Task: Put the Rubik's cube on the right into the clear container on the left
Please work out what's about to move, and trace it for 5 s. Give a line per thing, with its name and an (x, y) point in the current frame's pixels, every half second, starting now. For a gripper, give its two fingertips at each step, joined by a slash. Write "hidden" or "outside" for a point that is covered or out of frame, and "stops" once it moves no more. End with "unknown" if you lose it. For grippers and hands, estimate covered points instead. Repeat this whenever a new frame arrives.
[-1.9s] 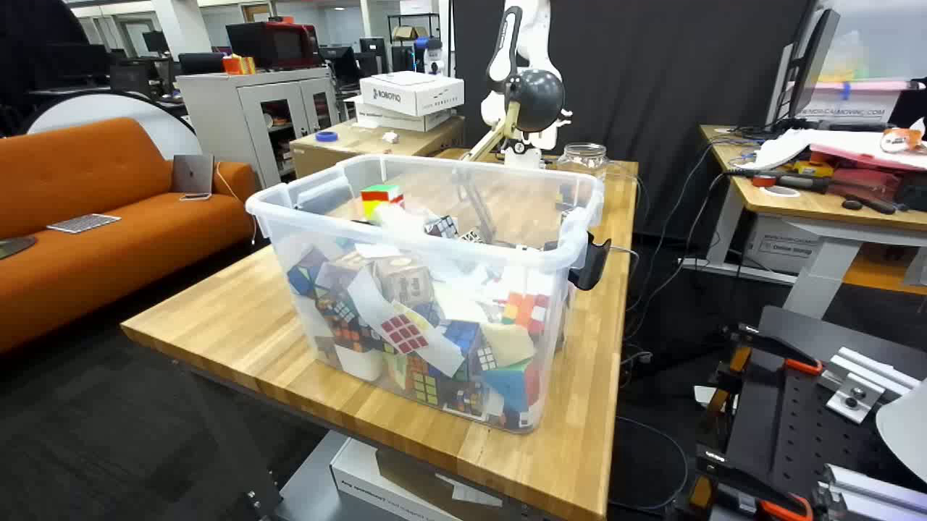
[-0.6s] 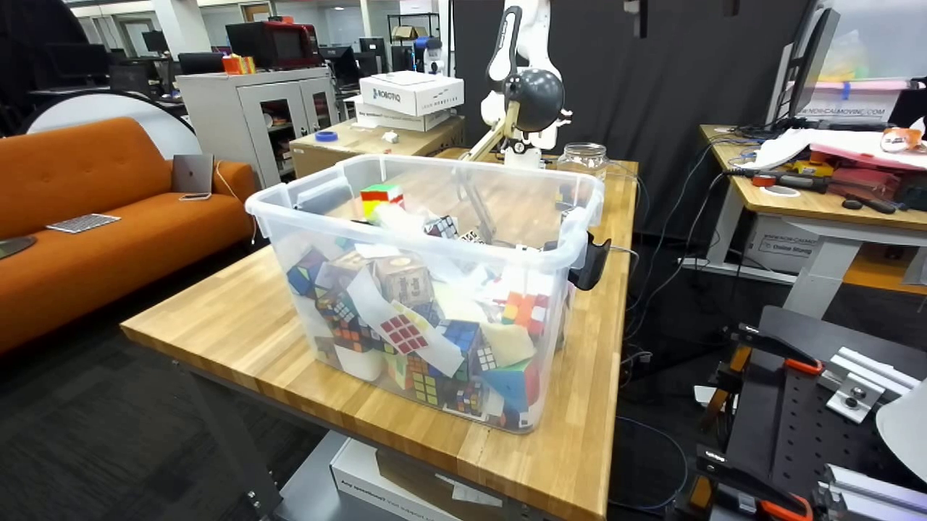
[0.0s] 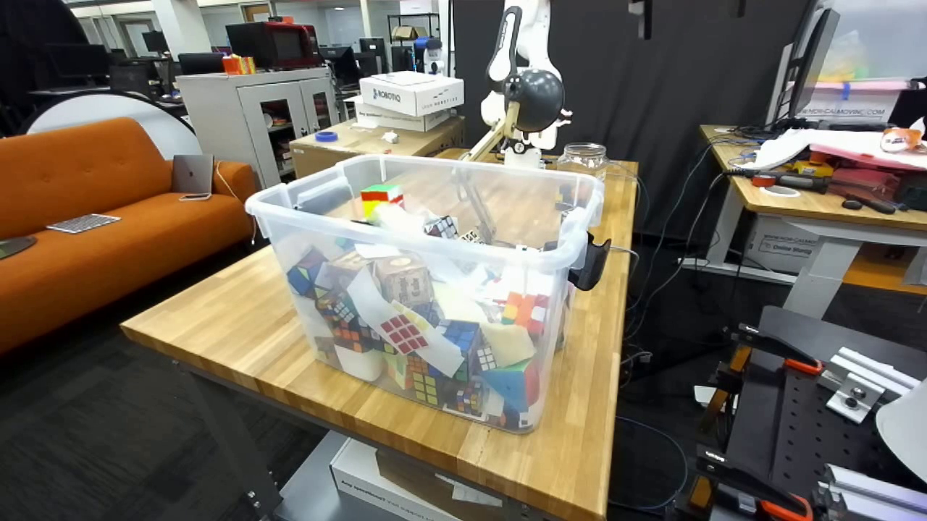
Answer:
gripper: (731, 16)/(648, 36) (652, 60)/(580, 70) (610, 97)/(552, 102) (610, 96)/(552, 101) (638, 119)/(586, 123) (643, 133)/(593, 136) (644, 133)/(594, 136) (621, 156)/(577, 154) (617, 186)/(578, 184) (615, 185)/(577, 183) (609, 221)/(574, 220)

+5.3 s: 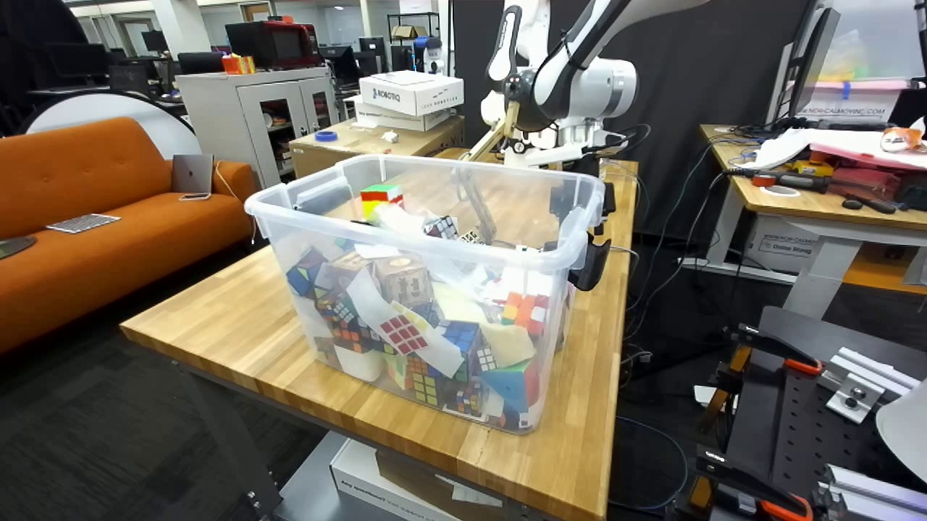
Rubik's cube: (568, 252) (568, 252) (568, 251) (568, 250) (568, 248) (573, 222) (565, 158) (552, 129) (546, 142) (543, 165) (539, 190)
gripper: (599, 235)/(566, 233) (593, 237)/(561, 235) (594, 245)/(564, 242) (595, 264)/(567, 261) (587, 261)/(567, 258) (592, 221)/(575, 217) (583, 163)/(563, 158) (570, 133)/(543, 127) (564, 142)/(528, 137) (556, 166)/(515, 163) (559, 196)/(518, 196)

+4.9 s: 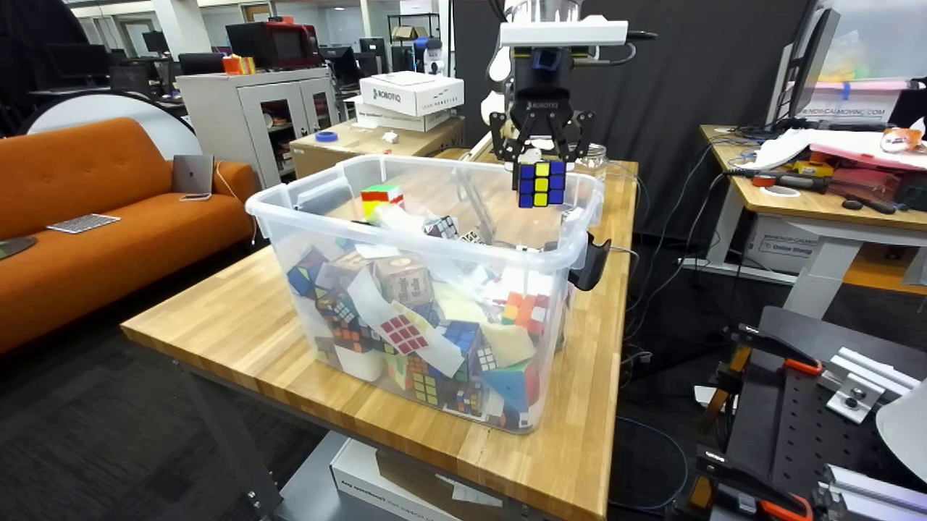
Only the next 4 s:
Rubik's cube: (540, 184) (532, 233) (527, 264) stops
gripper: (558, 190)/(518, 189) (554, 226)/(515, 228) (554, 223)/(496, 227) (550, 203)/(491, 201) (550, 204)/(491, 203) (552, 186)/(494, 182) (570, 173)/(514, 163) (597, 172)/(544, 157) (625, 190)/(576, 176)

